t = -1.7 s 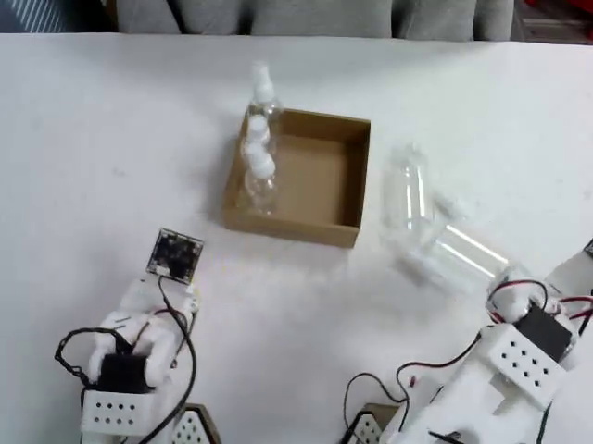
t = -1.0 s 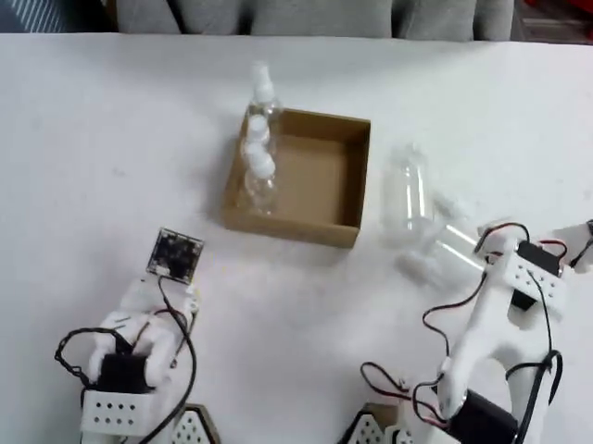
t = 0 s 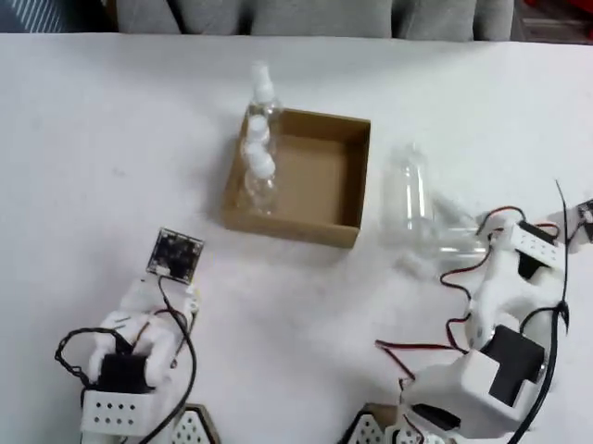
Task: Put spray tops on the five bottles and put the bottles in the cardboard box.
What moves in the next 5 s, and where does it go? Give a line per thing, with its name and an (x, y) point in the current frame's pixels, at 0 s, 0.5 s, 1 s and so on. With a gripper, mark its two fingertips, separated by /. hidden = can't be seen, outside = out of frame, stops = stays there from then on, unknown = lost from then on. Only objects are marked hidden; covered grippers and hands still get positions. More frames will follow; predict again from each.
clear plastic bottle: (470, 247) (497, 267) (524, 288) (550, 308) stops
white spray top with tube: (435, 281) (435, 281) (435, 281) (435, 281) (435, 281) (435, 281) (435, 281) (435, 281) hidden hidden (286, 291)
right gripper: (495, 236)/(493, 276) (507, 261)/(519, 283) (518, 286)/(545, 290) (530, 312)/(571, 298) (519, 305)/(559, 289) (456, 296)/(490, 276) (416, 286)/(443, 266) (414, 276)/(431, 262) (361, 278)/(375, 265) (296, 282)/(309, 269) (274, 284)/(292, 268)

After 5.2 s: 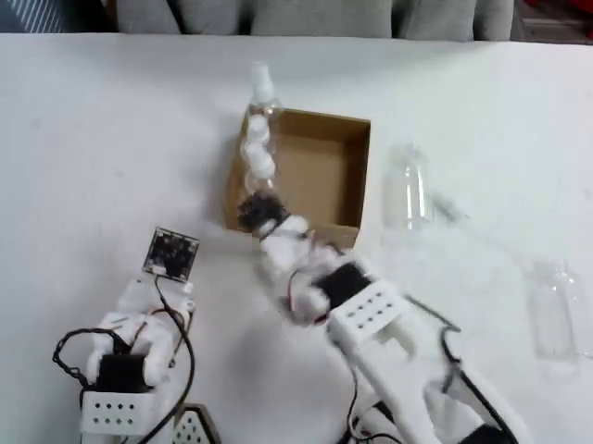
clear plastic bottle: (409, 195) (409, 195) (409, 195) (409, 195) (409, 195) (409, 195) (403, 194) (395, 194) stops
white spray top with tube: (471, 224) hidden (471, 224) (471, 224) (471, 224) (471, 224) hidden hidden hidden hidden (263, 319)
right gripper: (276, 284)/(297, 265) (430, 235)/(457, 219) (453, 224)/(481, 208) (452, 216)/(480, 200) (451, 218)/(477, 202) (441, 219)/(467, 203) (437, 214)/(456, 203) (450, 193)/(467, 184) (436, 191)/(454, 182) (329, 229)/(345, 218) (243, 281)/(259, 269)

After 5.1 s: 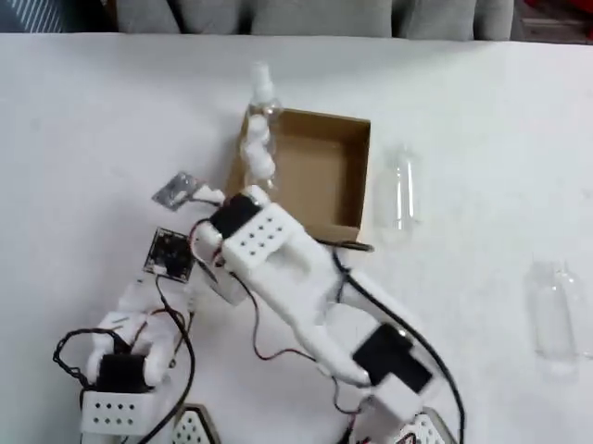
right gripper: (238, 292)/(255, 281) (240, 295)/(261, 282) (288, 235)/(315, 223) (431, 241)/(466, 237) (537, 262)/(576, 268) (558, 296)/(589, 310) (540, 295)/(582, 305) (533, 298)/(575, 302) (531, 295)/(570, 297) (518, 286)/(556, 293) (476, 283)/(515, 290)

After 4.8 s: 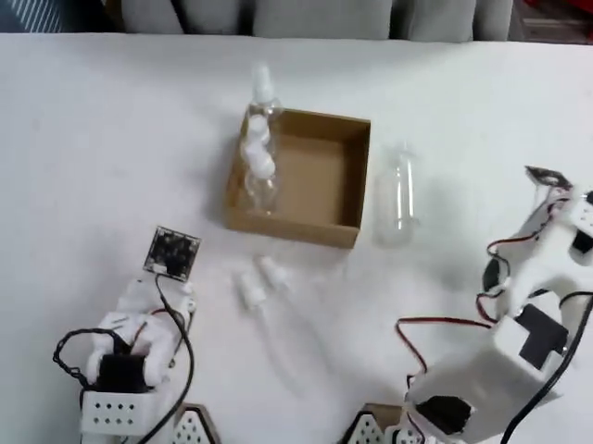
clear plastic bottle: hidden (465, 291) (459, 298) (459, 298) (459, 298) (459, 298) (459, 298) (459, 298) (454, 261) (412, 202) (394, 173)
white spray top with tube: (263, 324) (263, 324) (263, 324) (263, 324) (258, 325) (254, 326) (246, 326) (233, 324) (204, 310) (195, 306) (194, 305)
left gripper: (168, 286)/(177, 288) (183, 284)/(194, 286) (216, 272)/(231, 275) (232, 274)/(257, 275) (233, 280)/(262, 280) (235, 285)/(267, 285) (236, 289)/(266, 291) (235, 290)/(254, 296) (201, 269)/(221, 274) (190, 264)/(210, 268) (188, 263)/(208, 267)
right gripper: (497, 283)/(535, 292) (444, 282)/(485, 287) (436, 288)/(478, 292) (436, 288)/(478, 292) (436, 288)/(478, 292) (436, 288)/(478, 292) (436, 288)/(478, 292) (436, 288)/(478, 292) (430, 243)/(475, 242) (385, 160)/(431, 157) (367, 149)/(413, 142)

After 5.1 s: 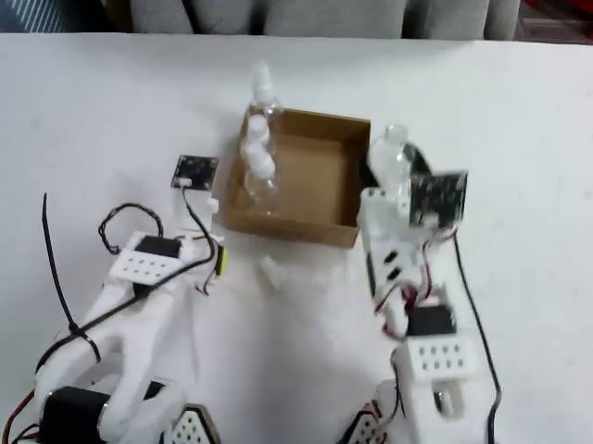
clear plastic bottle: (392, 168) (309, 228) (286, 243) (275, 254) (273, 257) stops
white spray top with tube: (194, 305) (172, 277) (169, 216) (170, 147) (165, 118) (212, 133) (259, 148) (250, 149) (243, 156) (252, 189) (260, 221)
left gripper: (188, 263)/(208, 267) (162, 233)/(183, 235) (153, 163)/(181, 160) (136, 105)/(181, 101) (109, 85)/(175, 79) (175, 94)/(229, 96) (241, 104)/(284, 113) (228, 103)/(270, 111) (220, 110)/(261, 117) (231, 149)/(269, 157) (242, 188)/(276, 196)
right gripper: (364, 151)/(410, 142) (277, 218)/(321, 198) (255, 241)/(293, 217) (245, 256)/(279, 229) (243, 259)/(276, 232) stops

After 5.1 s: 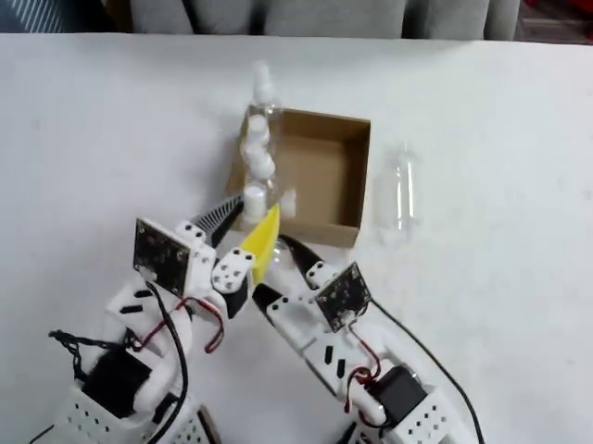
clear plastic bottle: (274, 260) (278, 260) (281, 260) (284, 259) (288, 258) (297, 252) (316, 239) (360, 213) (389, 201) (391, 185) (354, 183)
white spray top with tube: (261, 228) (271, 239) (274, 243) (278, 241) (284, 234) (295, 226) (317, 212) (368, 191) (403, 181) (405, 160) (366, 152)
left gripper: (244, 196)/(278, 204) (255, 209)/(288, 219) (260, 213)/(293, 223) (259, 219)/(296, 232) (252, 228)/(296, 248) (225, 229)/(268, 244) (178, 224)/(194, 228) (155, 228)/(162, 228) (153, 232)/(160, 233) (154, 233)/(160, 234) (187, 225)/(194, 226)
right gripper: (246, 262)/(279, 235) (252, 261)/(285, 234) (256, 260)/(289, 234) (259, 257)/(294, 232) (260, 251)/(298, 228) (269, 240)/(308, 221) (287, 226)/(329, 210) (330, 193)/(383, 189) (361, 175)/(420, 180) (365, 159)/(421, 159) (325, 161)/(380, 157)

